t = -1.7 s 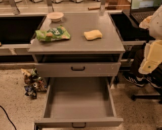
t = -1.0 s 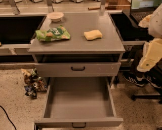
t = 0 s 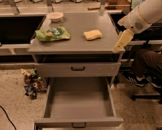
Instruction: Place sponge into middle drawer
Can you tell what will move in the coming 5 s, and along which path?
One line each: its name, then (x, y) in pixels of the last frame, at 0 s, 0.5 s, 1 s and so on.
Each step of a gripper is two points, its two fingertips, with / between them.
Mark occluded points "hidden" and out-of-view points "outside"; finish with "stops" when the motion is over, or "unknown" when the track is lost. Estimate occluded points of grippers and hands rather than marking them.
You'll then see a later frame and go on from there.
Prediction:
yellow sponge: (93, 35) (93, 35) (93, 35) (93, 35) (93, 35) (93, 35) (93, 35) (93, 35) (93, 34) (92, 33) (92, 29)
robot gripper: (114, 51)/(118, 23) (113, 49)/(117, 23) (109, 46)/(115, 24) (105, 42)/(112, 24) (101, 41)/(110, 25) (97, 40)/(108, 25) (93, 39)/(104, 25) (91, 39)/(101, 27) (90, 38)/(96, 29) (90, 37)/(93, 28) (90, 34)/(94, 24)

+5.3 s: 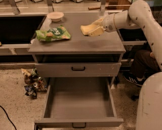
yellow sponge: (91, 30) (90, 32) (90, 35) (89, 39) (88, 43) (88, 56) (88, 74) (87, 82) (87, 84) (86, 90) (85, 96)
robot gripper: (89, 35)/(92, 24) (89, 37)/(91, 26) (88, 40)/(90, 29) (88, 45)/(90, 32) (87, 50)/(89, 35) (87, 63)/(88, 49) (87, 80)/(90, 68) (86, 87)/(89, 75) (85, 90)/(88, 78) (84, 95)/(87, 85) (82, 101)/(86, 92)

